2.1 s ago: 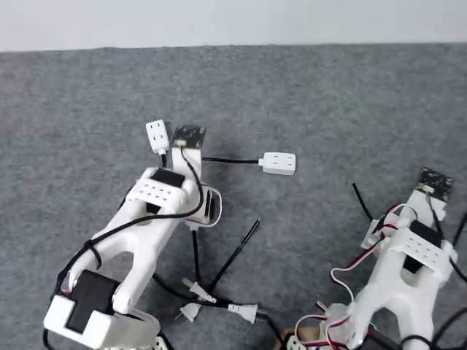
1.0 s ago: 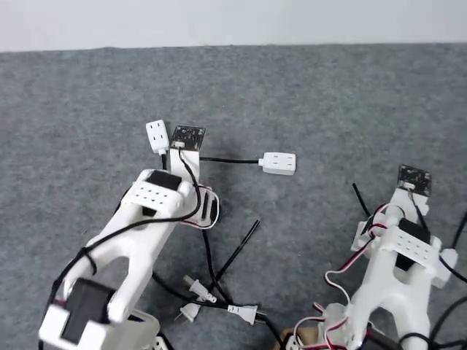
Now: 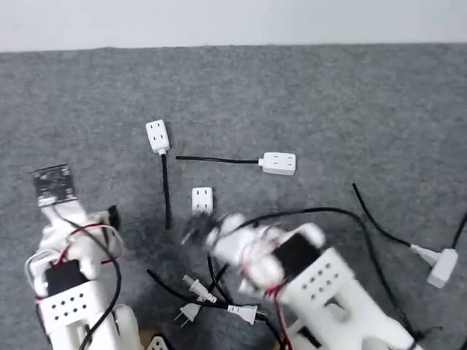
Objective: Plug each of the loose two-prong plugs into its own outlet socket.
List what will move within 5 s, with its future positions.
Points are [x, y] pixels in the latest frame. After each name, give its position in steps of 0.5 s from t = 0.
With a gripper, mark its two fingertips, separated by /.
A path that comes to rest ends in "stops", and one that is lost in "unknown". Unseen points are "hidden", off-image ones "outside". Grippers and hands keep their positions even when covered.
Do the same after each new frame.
white plug with straight black cord: [215, 279] [215, 279] [215, 279] [220, 282] [228, 284] stops
white plug with curved black cord: [232, 306] [232, 306] hidden hidden hidden [272, 252] [335, 236] [358, 219] hidden [360, 215] [360, 215]
white plug with slightly bent black cord: [212, 302] [212, 302] [212, 302] [212, 302] hidden [246, 241] [318, 213] [333, 203] hidden [333, 202] [333, 202]
left gripper: [91, 222]/[114, 211] [74, 222]/[91, 211] [70, 220]/[85, 209] [70, 222]/[85, 212] [66, 223]/[81, 213] [60, 225]/[71, 214] [60, 225]/[71, 214] [60, 225]/[72, 214] [60, 225]/[72, 214] [63, 223]/[75, 214] [64, 223]/[76, 214]
right gripper: [239, 265]/[233, 253] [223, 298]/[209, 262] [219, 311]/[219, 288] [216, 301]/[216, 293] [219, 277]/[217, 275] [257, 242]/[252, 246] [327, 216]/[321, 220] [352, 203]/[338, 204] [322, 204]/[306, 205] [238, 265]/[230, 276] [226, 276]/[218, 289]

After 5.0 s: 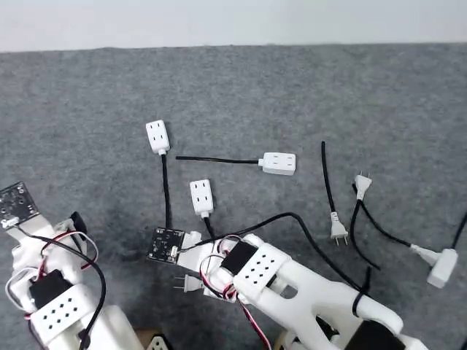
white outlet socket with black cord: [210, 227] [210, 227] [207, 227] [205, 227] [205, 227] [207, 227] [209, 227] [209, 227] [209, 227] [219, 222] [228, 217]
white plug with straight black cord: [230, 282] [230, 282] hidden [230, 282] [230, 282] [230, 282] [230, 282] hidden [237, 276] [263, 249] [288, 222]
left gripper: [64, 223]/[76, 214] [64, 223]/[76, 214] [64, 223]/[76, 214] [64, 223]/[76, 214] [64, 223]/[76, 214] [64, 222]/[75, 213] [64, 222]/[75, 213] [64, 222]/[75, 213] [68, 219]/[79, 211] [74, 223]/[84, 218] [80, 227]/[90, 225]
right gripper: [226, 276]/[218, 289] [230, 276]/[225, 290] [226, 277]/[223, 290] [217, 277]/[215, 290] [213, 277]/[211, 289] [212, 278]/[211, 289] [212, 279]/[211, 289] [205, 280]/[205, 287] [204, 264]/[204, 270] [243, 231]/[240, 235] [282, 198]/[277, 201]

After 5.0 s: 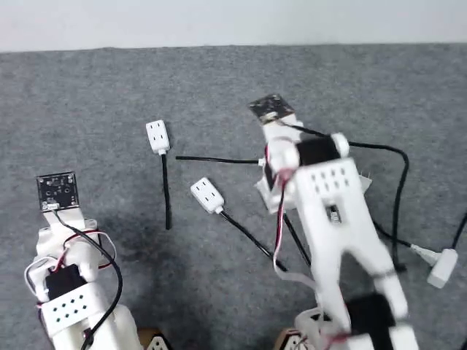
white plug with straight black cord: [288, 222] [297, 238] [300, 247] [298, 244] [297, 243] [317, 230] [310, 201] [295, 251] [292, 261] stops
right gripper: [282, 198]/[277, 201] [294, 208]/[285, 211] [304, 240]/[291, 244] [308, 254]/[296, 260] [306, 257]/[301, 260] [329, 232]/[323, 236] [312, 195]/[306, 199] [293, 188]/[282, 195] [300, 216]/[301, 232] [294, 251]/[288, 265] [293, 251]/[284, 256]

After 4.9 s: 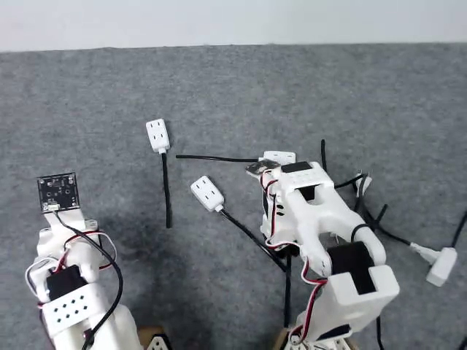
white plug with straight black cord: [289, 260] [287, 260] [287, 255] [287, 254] [279, 259] [268, 264] [266, 263] [268, 265] [269, 265] hidden hidden
right gripper: [293, 250]/[284, 256] [293, 252]/[285, 257] [301, 220]/[289, 226] [299, 216]/[286, 222] [287, 222]/[273, 228] [273, 237]/[260, 245] [277, 256]/[263, 264] [281, 265]/[268, 274] [287, 273]/[274, 283] [278, 275]/[266, 285] [279, 274]/[268, 284]

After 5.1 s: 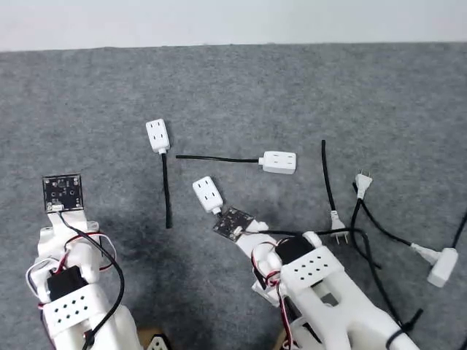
white plug with straight black cord: hidden hidden [271, 267] [282, 248] [296, 217] [296, 207] [272, 186] [251, 171] [249, 168] stops
right gripper: [279, 274]/[268, 284] [282, 276]/[272, 283] [281, 277]/[275, 281] [293, 252]/[287, 256] [304, 215]/[298, 220] [299, 204]/[293, 208] [280, 187]/[274, 192] [263, 170]/[254, 176] [258, 152]/[246, 156] [258, 163]/[246, 167] [257, 179]/[243, 183]

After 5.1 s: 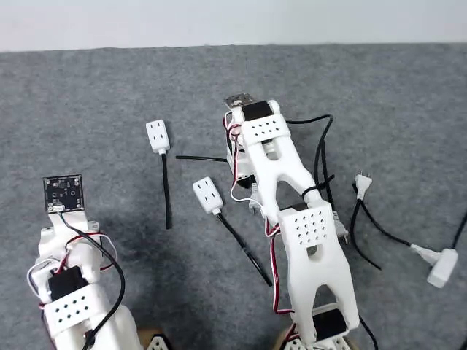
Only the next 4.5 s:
white plug with straight black cord: [248, 167] [248, 167] [249, 167] [250, 168] [250, 168] [248, 168] [249, 169] [252, 168] [256, 164] [260, 160]
left gripper: [81, 228]/[91, 227] [81, 228]/[91, 227] [81, 228]/[91, 227] [81, 228]/[91, 227] [81, 228]/[91, 227] [81, 228]/[91, 227] [116, 223]/[134, 223] [151, 213]/[173, 212] [173, 204]/[195, 200] [195, 195]/[218, 189]
right gripper: [256, 182]/[242, 186] [257, 184]/[244, 188] [258, 187]/[246, 190] [260, 195]/[250, 199] [260, 190]/[251, 193] [260, 190]/[252, 193] [263, 192]/[255, 195] [267, 192]/[258, 195] [271, 188]/[262, 191] [275, 184]/[266, 187]

